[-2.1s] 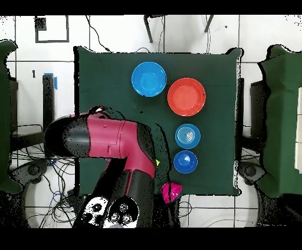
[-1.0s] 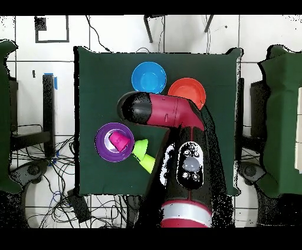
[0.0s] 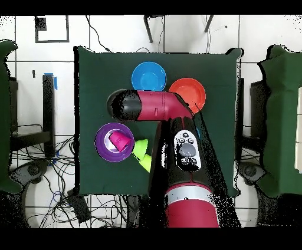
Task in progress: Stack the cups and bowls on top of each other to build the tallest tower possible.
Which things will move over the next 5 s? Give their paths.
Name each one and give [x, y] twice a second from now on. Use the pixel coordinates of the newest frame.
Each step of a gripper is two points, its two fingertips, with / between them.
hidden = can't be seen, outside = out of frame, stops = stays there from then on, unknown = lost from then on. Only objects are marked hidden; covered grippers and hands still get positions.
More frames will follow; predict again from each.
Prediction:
gripper: [131, 99]/[139, 104] [128, 97]/[137, 103] [120, 105]/[129, 111] [115, 115]/[124, 121] [112, 119]/[121, 123] [111, 127]/[120, 131] [117, 134]/[126, 138] [122, 132]/[131, 136] [123, 134]/[132, 137] [129, 137]/[137, 141] [127, 140]/[135, 144]

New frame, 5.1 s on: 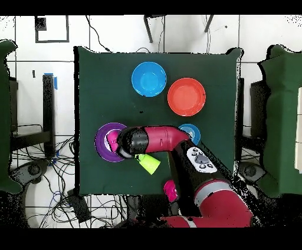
pink cup: [117, 141] [113, 141] [110, 141] [109, 142] [111, 142] [113, 142] hidden [120, 142] stops
gripper: [125, 140]/[133, 145] [117, 142]/[125, 146] [115, 144]/[123, 148] [112, 147]/[120, 150] [113, 147]/[121, 152] [120, 144]/[128, 149] [122, 143]/[130, 149] [120, 145]/[127, 151] [118, 145]/[126, 151] [118, 147]/[126, 153] [121, 148]/[129, 154]

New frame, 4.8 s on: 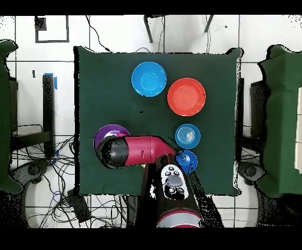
pink cup: [121, 142] [121, 142] [121, 142] [121, 142] [121, 142] [121, 142] [121, 140] [120, 136] [119, 135] [119, 133] [119, 132]
small lime green bowl: hidden hidden hidden hidden [138, 154] [138, 154] [139, 153] hidden hidden hidden [143, 144]
gripper: [120, 148]/[127, 154] [122, 149]/[129, 155] [121, 153]/[129, 158] [122, 159]/[130, 164] [124, 159]/[131, 164] [124, 158]/[131, 163] [120, 151]/[127, 156] [118, 145]/[126, 150] [118, 143]/[126, 147] [117, 140]/[125, 145] [116, 138]/[123, 143]

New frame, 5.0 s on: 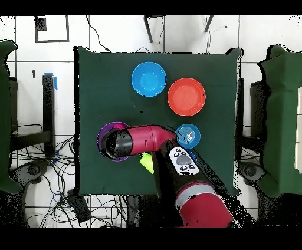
gripper: [115, 138]/[123, 142] [115, 136]/[123, 141] [116, 129]/[124, 134] [117, 117]/[125, 123] [116, 109]/[125, 115] [116, 107]/[125, 112] [117, 96]/[126, 102] [120, 84]/[128, 90] [124, 75]/[132, 81] [125, 69]/[133, 75] [126, 67]/[133, 74]

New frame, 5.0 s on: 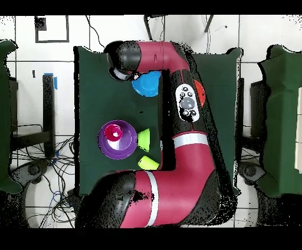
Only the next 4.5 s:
gripper: [126, 67]/[133, 74] [131, 70]/[139, 76] [138, 71]/[146, 77] [137, 68]/[146, 73] [132, 67]/[141, 71] [130, 67]/[140, 71] [133, 68]/[142, 71] [138, 66]/[148, 69] [139, 66]/[149, 68] [139, 70]/[149, 73]

